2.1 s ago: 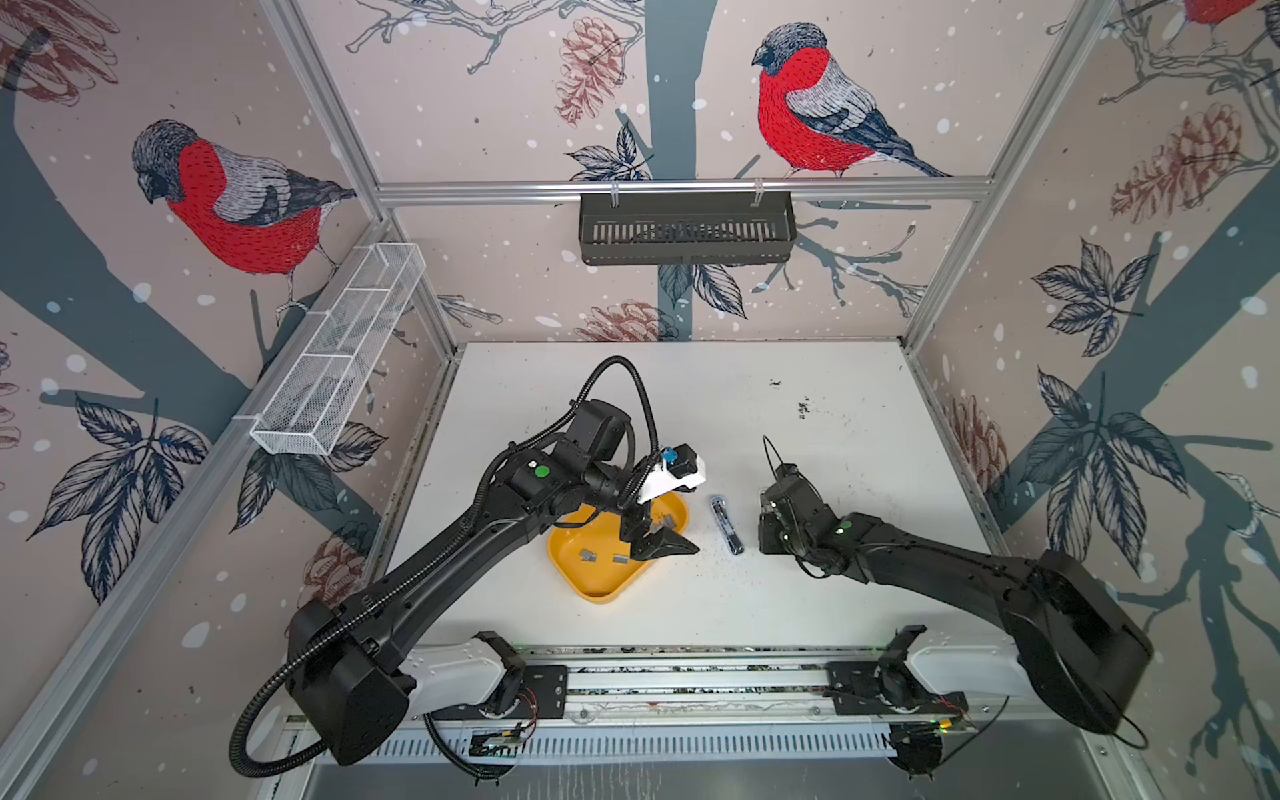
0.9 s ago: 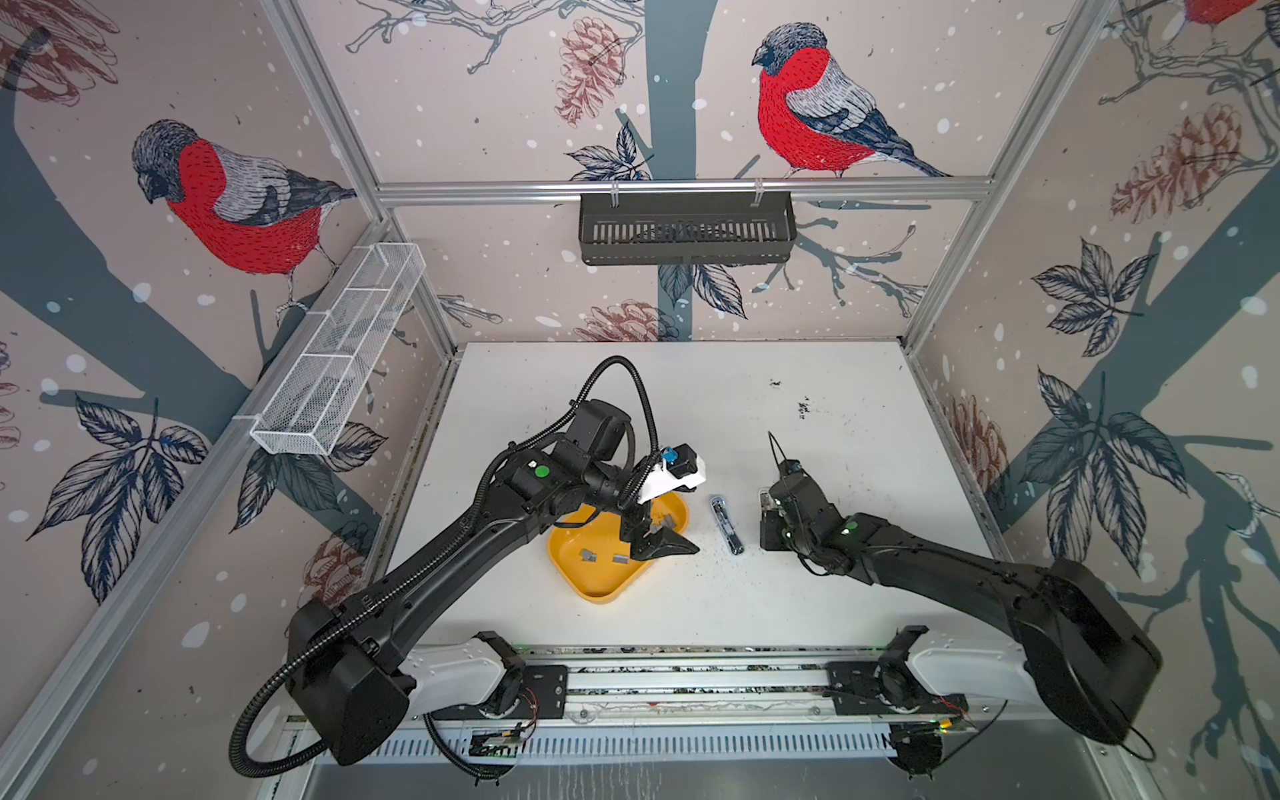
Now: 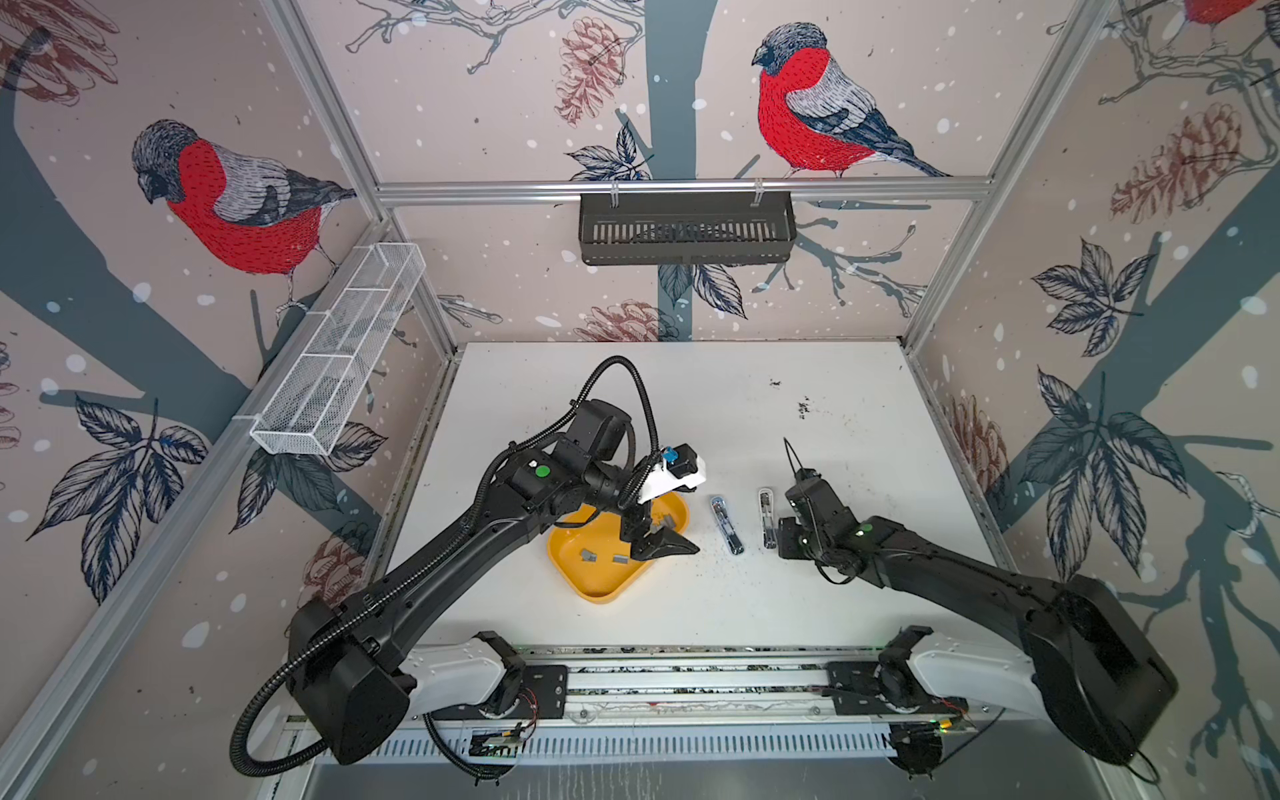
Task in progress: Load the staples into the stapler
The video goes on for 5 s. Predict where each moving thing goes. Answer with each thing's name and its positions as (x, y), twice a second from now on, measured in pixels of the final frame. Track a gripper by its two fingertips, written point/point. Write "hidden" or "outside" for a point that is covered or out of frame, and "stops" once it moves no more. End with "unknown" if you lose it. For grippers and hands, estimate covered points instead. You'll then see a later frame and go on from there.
robot's left gripper: (694, 490)/(697, 548) (694, 490)/(697, 548) (694, 488)/(698, 546) (677, 497)/(698, 542) (698, 529)/(736, 557) (763, 528)/(787, 535) (793, 538)/(809, 541) (779, 543)/(791, 545) stops
robot's right gripper: (782, 534)/(789, 535) (780, 535)/(785, 535) (788, 529)/(789, 529) (785, 546)/(790, 547) (794, 509)/(816, 512) (818, 513)/(873, 512) (837, 527)/(896, 524) (840, 526)/(900, 525) (842, 527)/(901, 526) (841, 529)/(900, 527) (837, 537)/(892, 531)

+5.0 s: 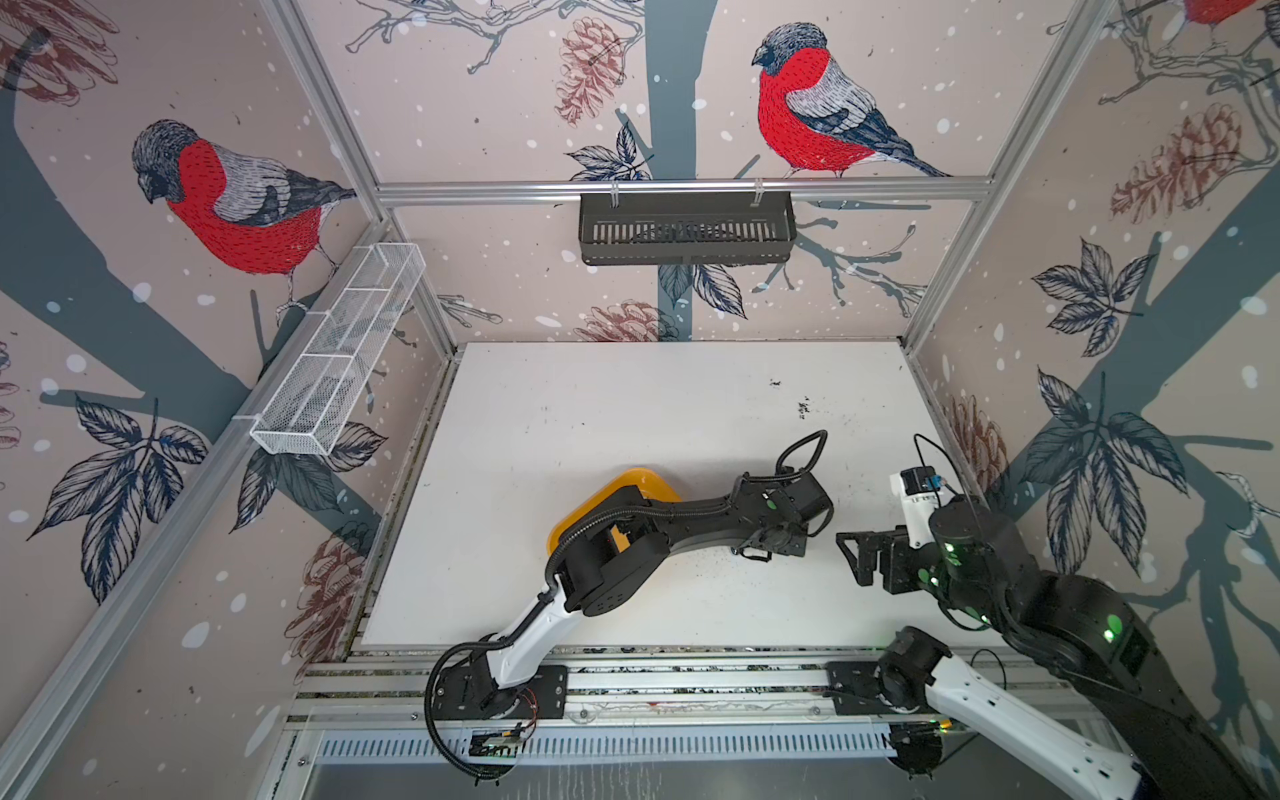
staple strip: hidden hidden hidden hidden (734, 454) (710, 440) stops
robot's left gripper: (780, 537)/(786, 538) (782, 536)/(786, 537) (778, 536)/(780, 537) (777, 511)/(779, 512) (728, 455)/(730, 456) (704, 440)/(705, 440) stops
robot's right gripper: (837, 537)/(892, 531) (838, 537)/(893, 531) (839, 535)/(895, 529) (840, 522)/(890, 516) (802, 503)/(837, 497) (755, 470)/(774, 465) (748, 452)/(753, 448) (736, 442)/(737, 441) (722, 430)/(722, 430) stops

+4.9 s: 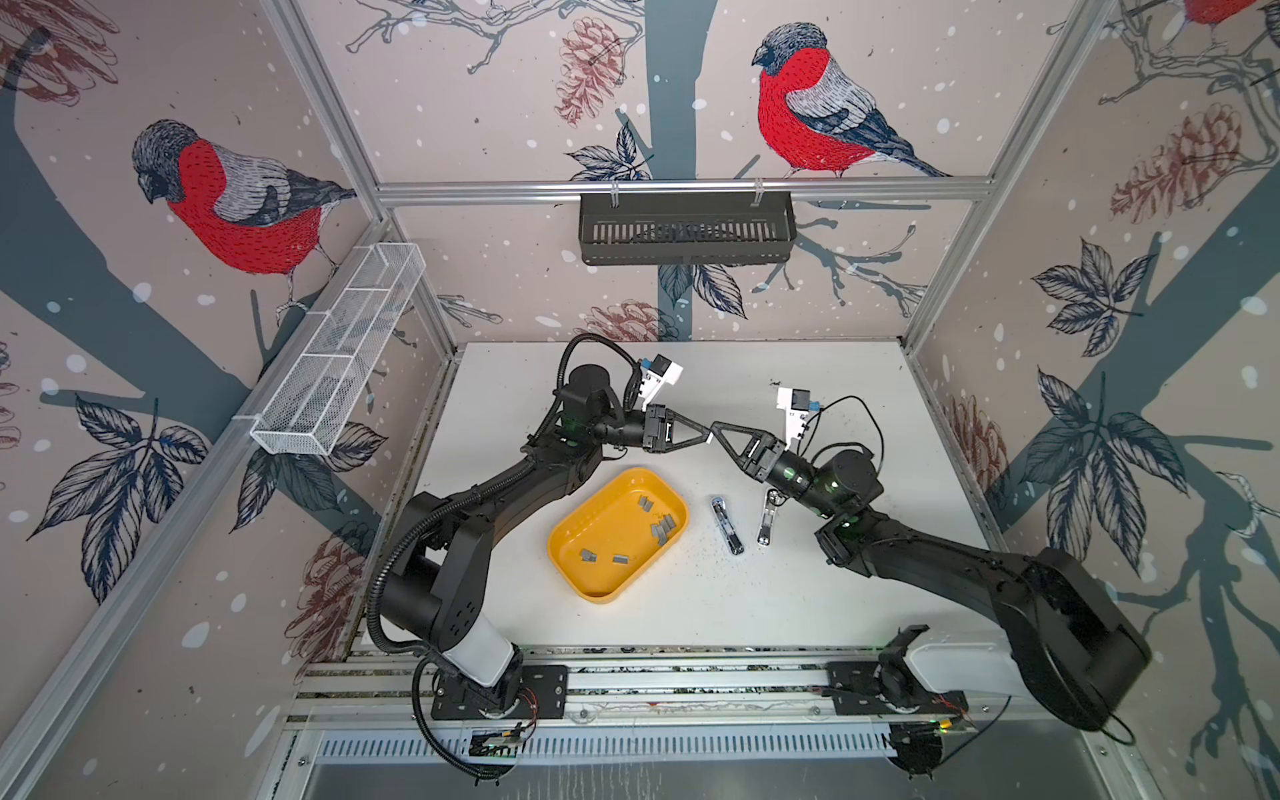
staple strip: (712, 434) (712, 434) (712, 434) (715, 435) (729, 451) (768, 496) (794, 510) (784, 508) (778, 504) stops
robot's right gripper: (713, 426)/(713, 426) (713, 425)/(713, 425) (714, 424)/(714, 425) (717, 425)/(717, 426) (731, 438)/(733, 439) (770, 493)/(774, 494) (797, 509)/(802, 511) (787, 506)/(792, 508) (782, 504)/(787, 506) stops

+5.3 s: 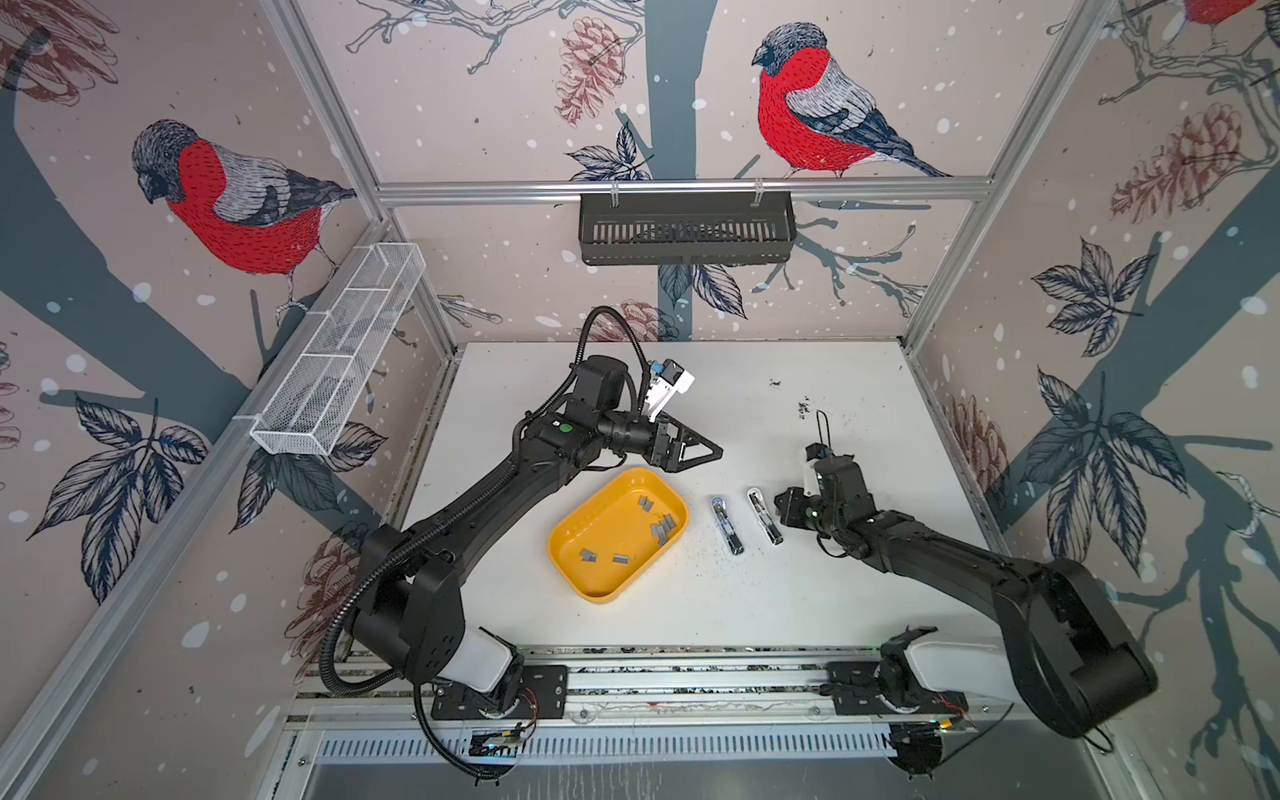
robot's right gripper: (775, 500)/(780, 501) (773, 515)/(779, 515) (772, 519)/(778, 518) stops

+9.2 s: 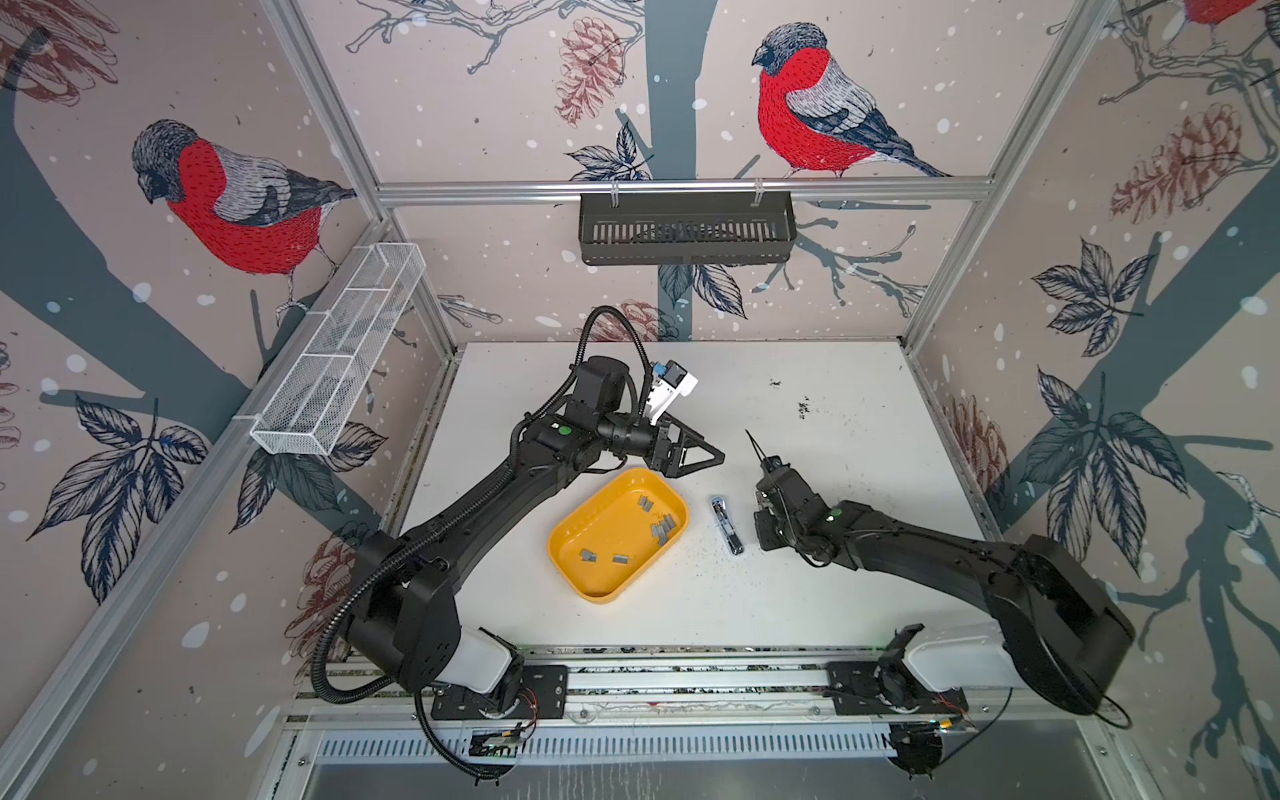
robot's left gripper: (703, 440)/(723, 458) (703, 440)/(722, 458) (704, 441)/(723, 458) (704, 441)/(723, 458) (704, 440)/(722, 458) (704, 440)/(722, 458) (704, 440)/(722, 458) (704, 441)/(723, 459) (698, 439)/(720, 457) (662, 465)/(681, 472) (633, 498)/(647, 501)
robot's right gripper: (764, 520)/(770, 519) (764, 522)/(770, 521) (764, 524)/(770, 522) (762, 524)/(773, 522) (767, 516)/(780, 514) (768, 519)/(779, 518) (770, 525)/(780, 523) (767, 518)/(780, 516) (764, 506)/(778, 504) (766, 491)/(783, 487) (768, 495)/(786, 490)

